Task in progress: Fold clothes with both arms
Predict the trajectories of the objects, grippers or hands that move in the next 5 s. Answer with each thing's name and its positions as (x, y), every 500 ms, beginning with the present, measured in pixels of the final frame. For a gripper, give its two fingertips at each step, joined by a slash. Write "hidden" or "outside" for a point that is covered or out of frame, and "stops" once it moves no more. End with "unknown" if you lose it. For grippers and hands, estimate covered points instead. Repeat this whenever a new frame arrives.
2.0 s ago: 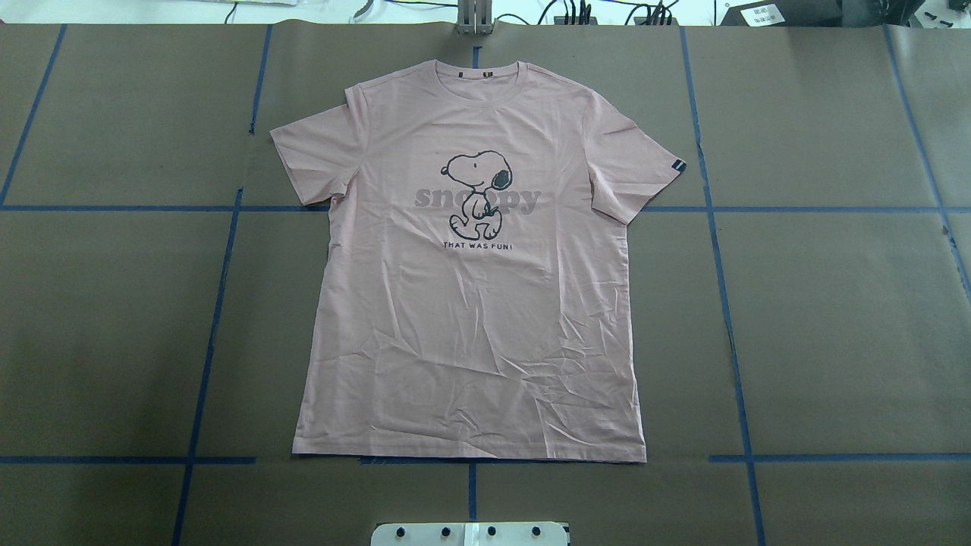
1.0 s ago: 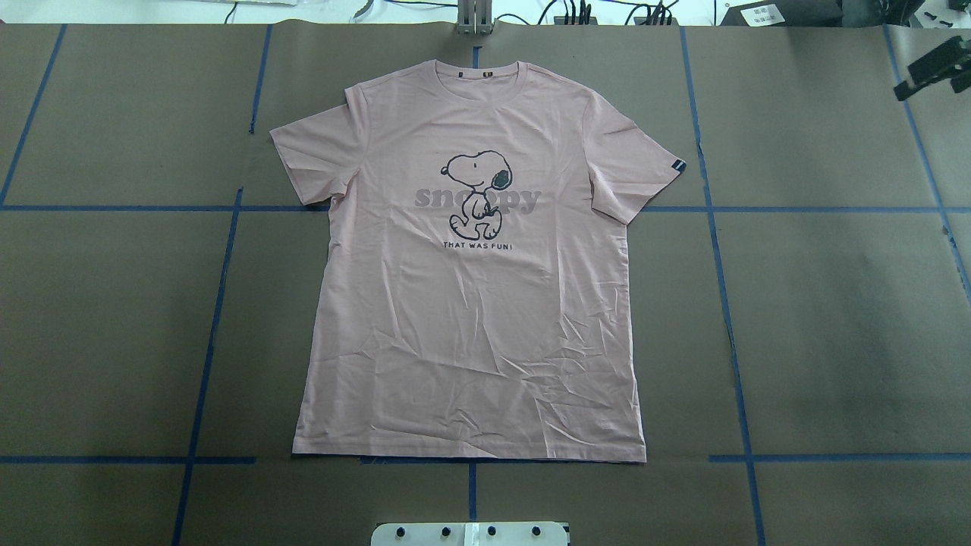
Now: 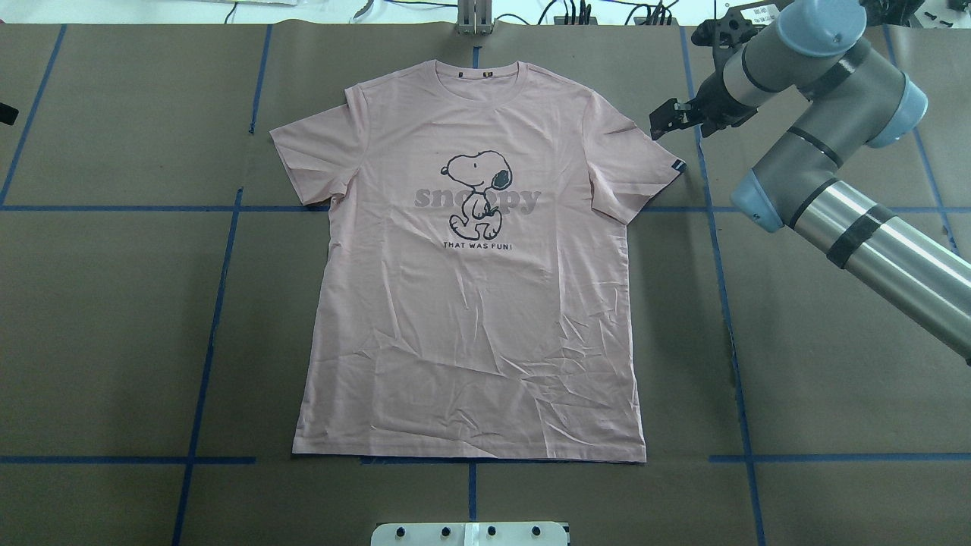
robot's left gripper: outside/(13, 119) outside/(15, 116) outside/(15, 115) outside/(16, 115) outside/(16, 115) outside/(14, 114) outside/(13, 114) outside/(14, 112) outside/(17, 106) (4, 79)/(58, 85) (146, 104)/(204, 103)
robot's right gripper: (655, 136)/(701, 133) (652, 155)/(698, 151) (654, 162)/(699, 158) (656, 166)/(694, 162) (665, 164)/(671, 164) (643, 146)/(644, 145) (589, 124)/(590, 124) (546, 113)/(547, 113) (529, 114)/(555, 111) (522, 125)/(573, 128) (597, 137)/(653, 141)

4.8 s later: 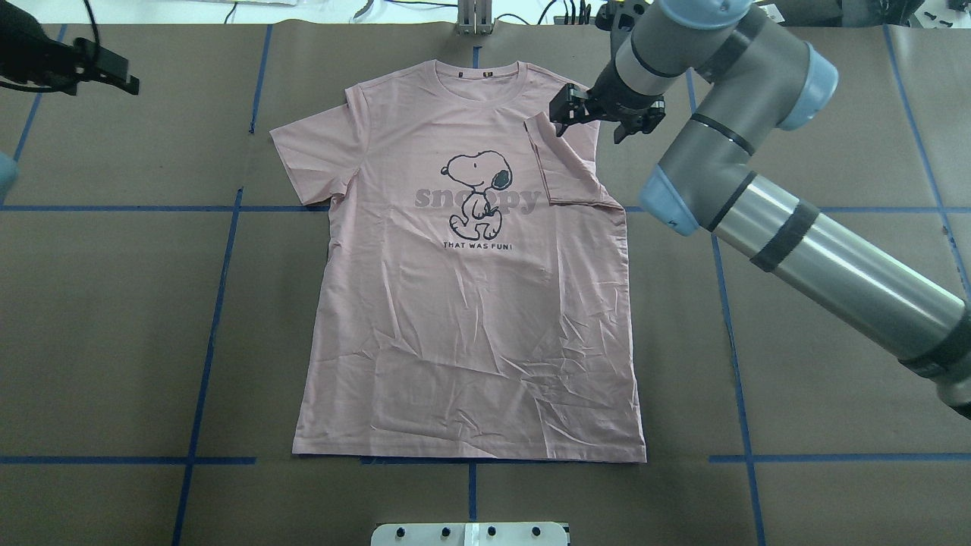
robot's left gripper: (80, 90)/(138, 90) (192, 109)/(245, 106) (237, 116)/(287, 114) (250, 124)/(299, 123) (254, 134)/(301, 133) (255, 136)/(298, 135) (267, 135)/(289, 135) (282, 128)/(283, 128) (309, 116)/(310, 116) (375, 150)/(376, 150) (405, 133)/(406, 133)
robot's right gripper: (560, 133)/(614, 139) (638, 145)/(697, 141) (672, 157)/(732, 150) (674, 159)/(735, 153) (675, 161)/(735, 155) stops

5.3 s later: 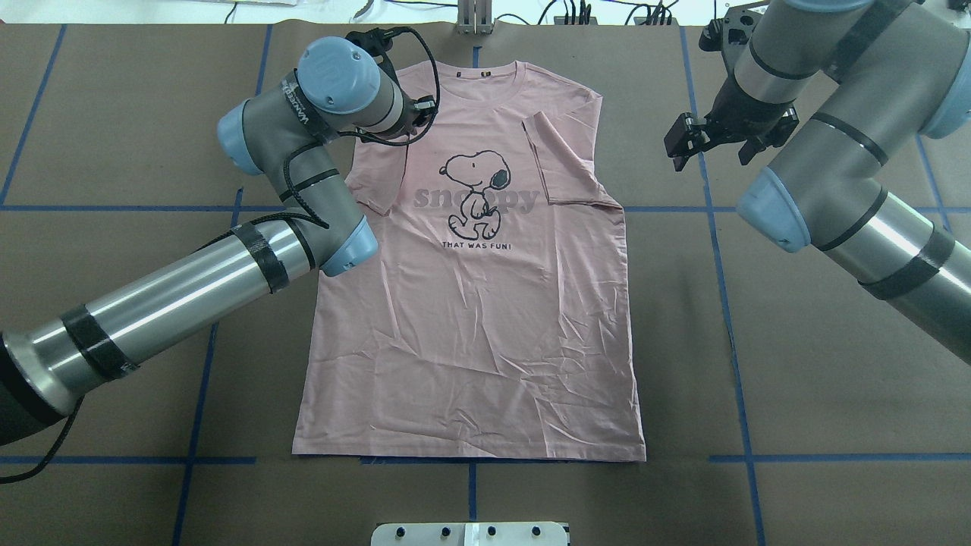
robot's left gripper: (411, 129)/(412, 129) (415, 124)/(416, 123) (413, 123)/(446, 110) (379, 161)/(429, 148) (298, 203)/(354, 199) (239, 234)/(297, 230) (230, 243)/(288, 238) stops
robot's right gripper: (678, 167)/(739, 161) (678, 169)/(738, 163) (675, 173)/(735, 167) (672, 184)/(730, 185) (655, 254)/(713, 263) (606, 348)/(665, 360) (599, 388)/(658, 399) (607, 416)/(666, 425) (605, 430)/(664, 439) (606, 441)/(665, 451) (609, 442)/(667, 452)

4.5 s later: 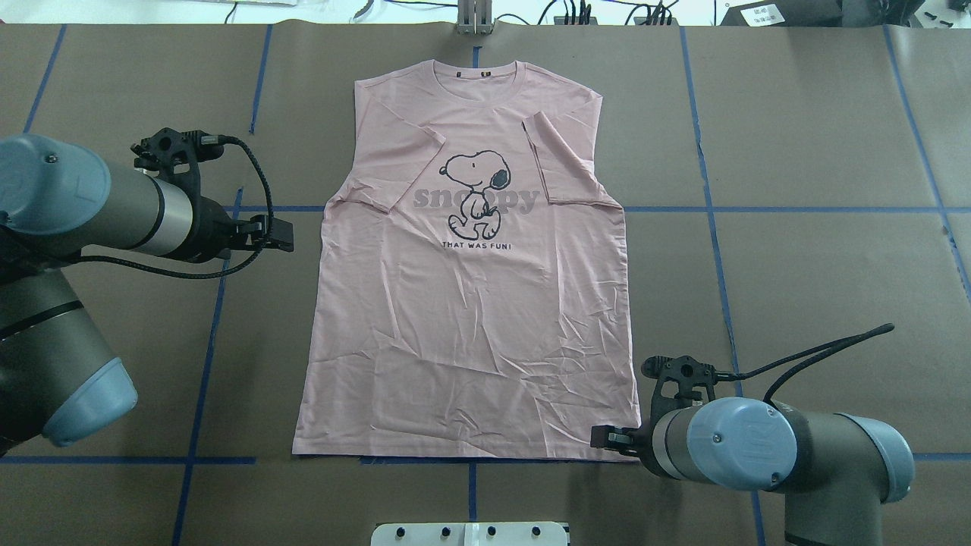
robot's left gripper: (232, 250)/(290, 244) (233, 250)/(291, 243) (233, 250)/(291, 243) (233, 250)/(291, 243) (252, 294)/(309, 282) (283, 398)/(341, 376) (287, 452)/(346, 428) (282, 458)/(341, 435) (284, 457)/(338, 436) (304, 450)/(325, 442) (316, 446)/(318, 446)
robot's right gripper: (606, 441)/(665, 451) (609, 442)/(667, 452) (625, 446)/(642, 449) (629, 447)/(631, 447) (621, 431)/(622, 431) (617, 421)/(618, 422) (608, 416)/(610, 417) (606, 413)/(607, 413) stops

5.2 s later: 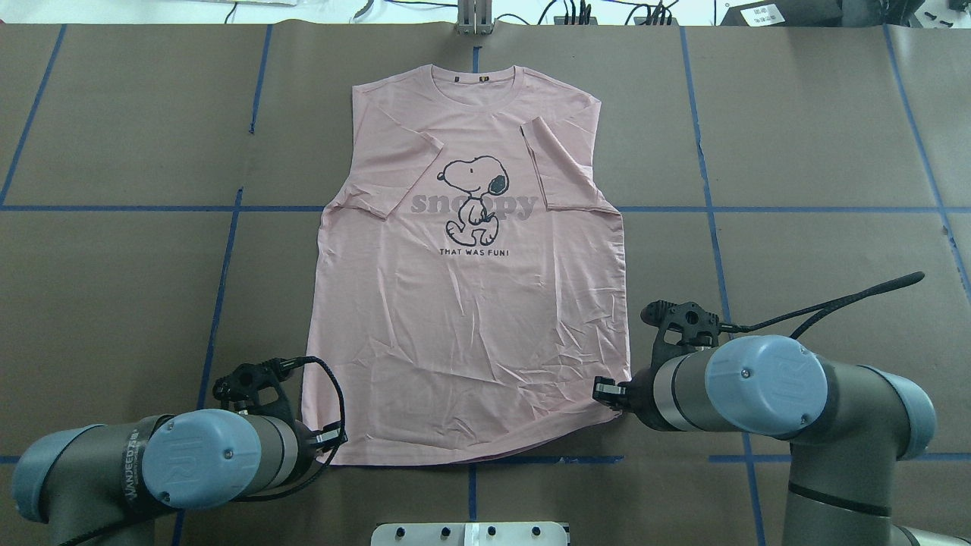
pink Snoopy T-shirt: (469, 271) (474, 288) (482, 349) (478, 337) (476, 308) (475, 278) (475, 249) stops
robot's left gripper: (319, 446)/(320, 445) (323, 464)/(325, 464) (308, 531)/(310, 530) (303, 507)/(305, 507) (310, 371)/(312, 371) (313, 252)/(314, 252) (313, 191)/(314, 191) (323, 178)/(324, 178) (327, 173)/(328, 173) (330, 167)/(331, 167) (328, 169)/(339, 166)
robot's right gripper: (614, 403)/(616, 404) (648, 425)/(649, 426) (688, 521)/(690, 521) (674, 466)/(676, 466) (644, 312)/(646, 312) (619, 199)/(621, 199) (613, 148)/(615, 148) (606, 138)/(608, 139) (602, 137)/(604, 137) (599, 136)/(601, 136) (595, 141)/(601, 142)

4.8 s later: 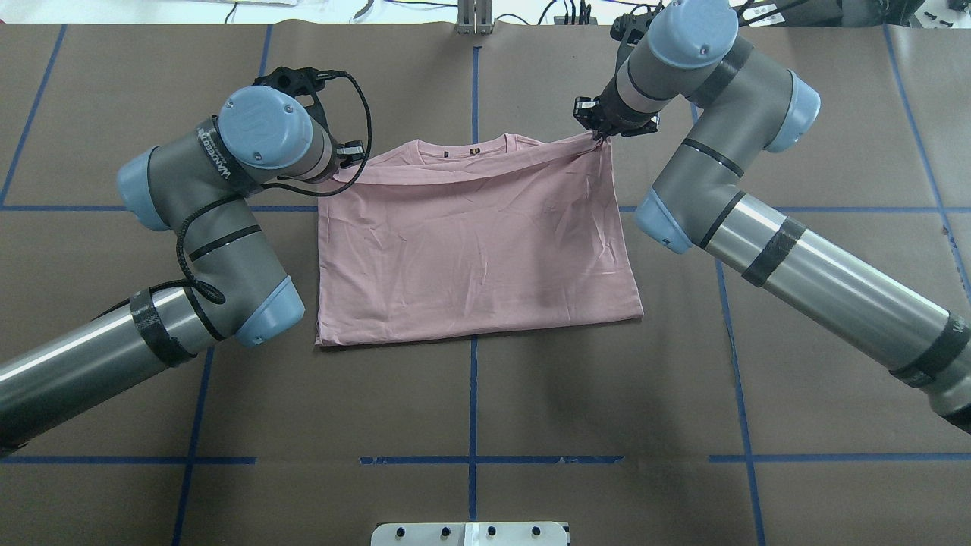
pink Snoopy T-shirt: (476, 241) (476, 243) (476, 243) (476, 243) (476, 243) (476, 243) (476, 243) (476, 243) (476, 243) (500, 267) (522, 290)
robot's left gripper: (332, 167)/(334, 167) (323, 170)/(345, 165) (316, 172)/(371, 159) (324, 173)/(380, 159) (330, 175)/(387, 162) stops
robot's right gripper: (598, 137)/(599, 137) (585, 141)/(614, 146) (578, 159)/(631, 169) (601, 238)/(657, 248) (600, 288)/(656, 295) (603, 300)/(658, 307) (605, 303)/(657, 309) (618, 308)/(641, 310) (630, 310)/(630, 310) (654, 340)/(655, 340) (693, 468)/(694, 468)

